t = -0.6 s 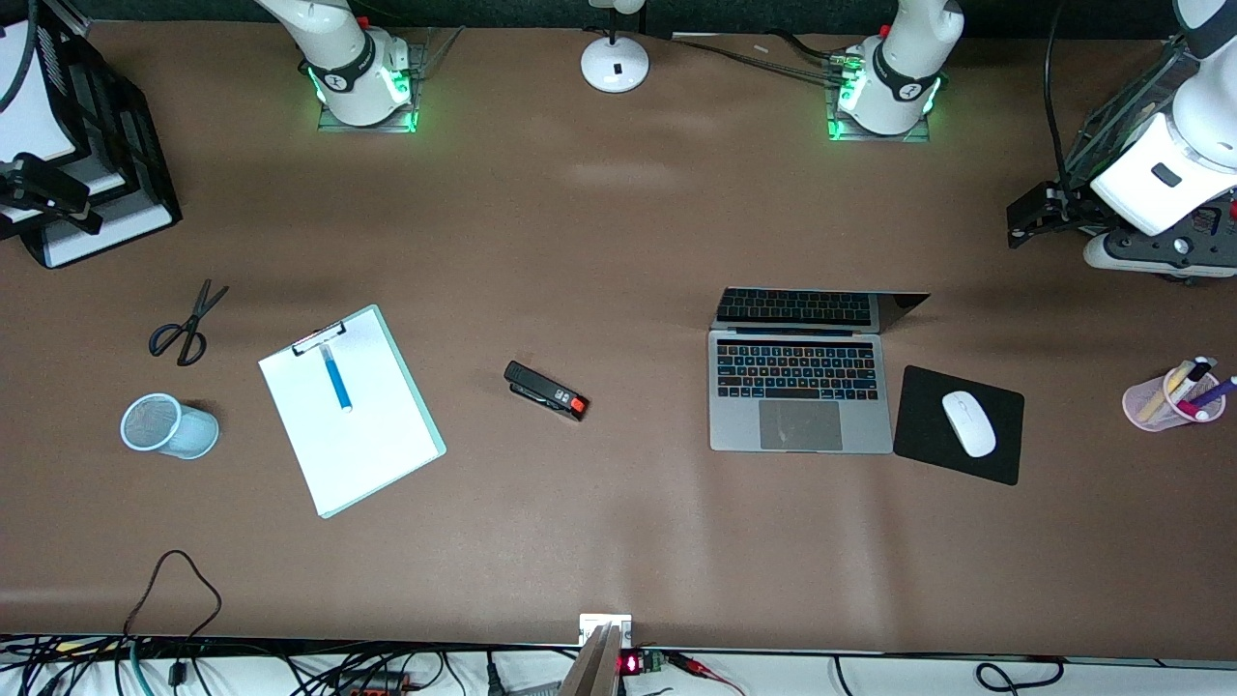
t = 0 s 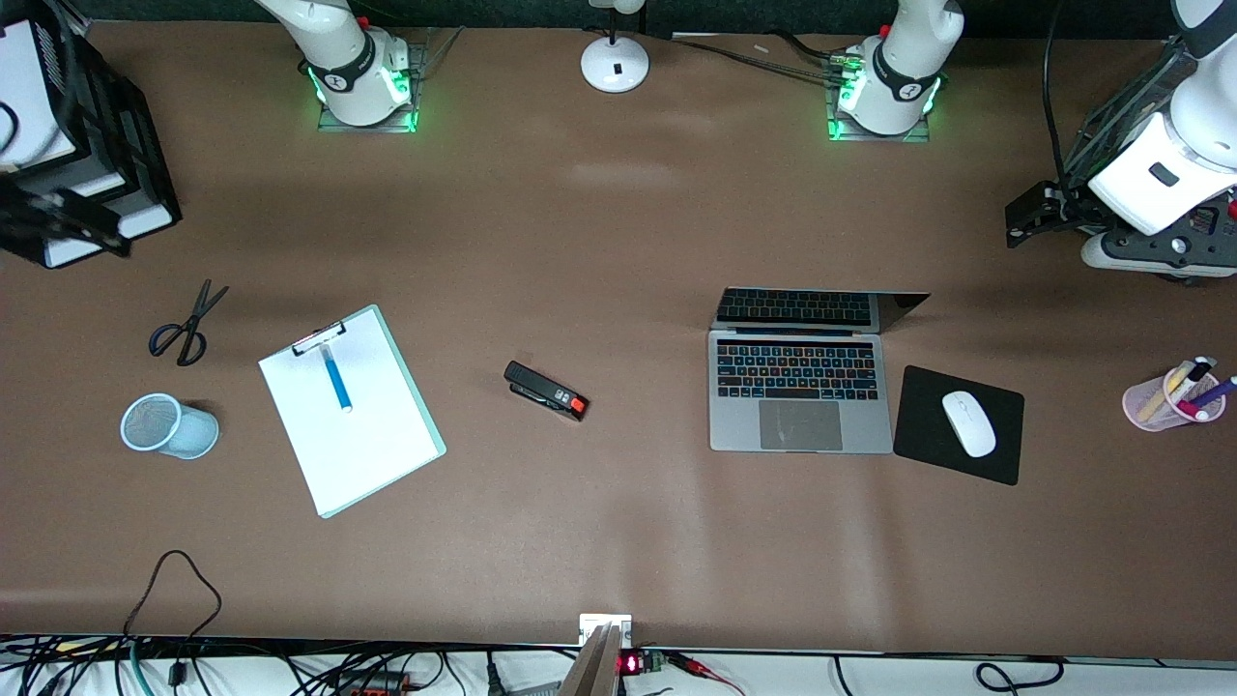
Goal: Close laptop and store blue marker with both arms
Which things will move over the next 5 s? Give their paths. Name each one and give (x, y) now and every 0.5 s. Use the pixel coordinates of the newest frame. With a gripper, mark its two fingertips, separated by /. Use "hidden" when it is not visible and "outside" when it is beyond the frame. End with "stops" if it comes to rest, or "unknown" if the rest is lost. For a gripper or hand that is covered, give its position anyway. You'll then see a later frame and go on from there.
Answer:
blue marker: (336, 377) (336, 377) (336, 377) (336, 377) (336, 377) (336, 377) (336, 377) (336, 377) (329, 378) (314, 378) (258, 391)
robot's left gripper: (1011, 241)/(1090, 247) (999, 239)/(1077, 246) (923, 236)/(994, 251) (859, 213)/(926, 224) (813, 219)/(872, 228) (841, 215)/(857, 217) (838, 238)/(838, 238) (821, 277)/(822, 277) (818, 302)/(818, 302) (824, 339)/(825, 339) (821, 384)/(822, 384)
robot's right gripper: (46, 256)/(125, 251) (163, 334)/(230, 310) (244, 380)/(284, 357) (248, 396)/(279, 377) (264, 411)/(293, 391) (297, 421)/(320, 404) (318, 421)/(340, 408) (327, 412)/(345, 402) (335, 410)/(349, 402) (333, 413)/(342, 408) (273, 428)/(283, 421)

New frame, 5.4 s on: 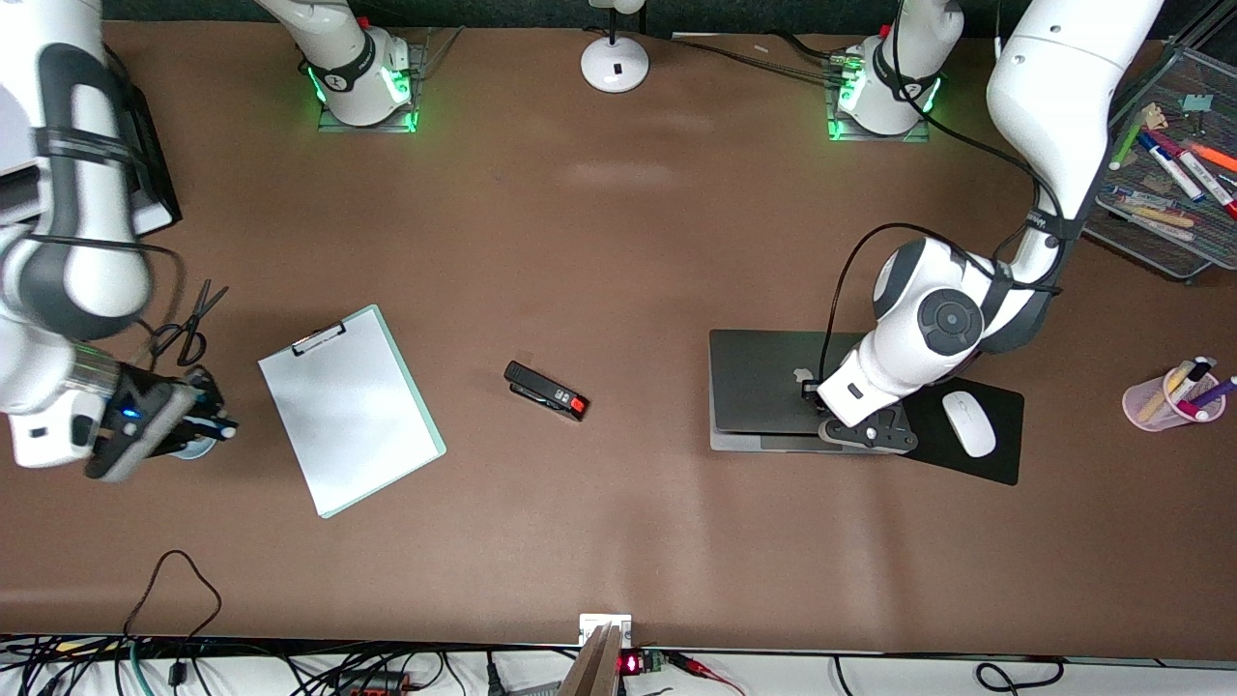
blue marker: (197, 420) (147, 416) (148, 415) (149, 414) (162, 427) stops
robot's left gripper: (820, 410)/(821, 410) (810, 421)/(810, 421) (802, 425)/(802, 425) (806, 427)/(807, 428) (839, 398)/(840, 398) (874, 343)/(893, 345) (917, 293)/(992, 296) (978, 289)/(1053, 291) (994, 275)/(1071, 275) (1002, 265)/(1079, 264) (1000, 264)/(1077, 263)
robot's right gripper: (223, 434)/(231, 424) (167, 434)/(174, 423) (146, 419)/(152, 407) (155, 417)/(161, 406) (139, 433)/(161, 396) (124, 444)/(157, 388) (131, 427)/(180, 386) (129, 340)/(198, 326) (122, 268)/(201, 264) (105, 243)/(184, 240) (100, 236)/(178, 234)

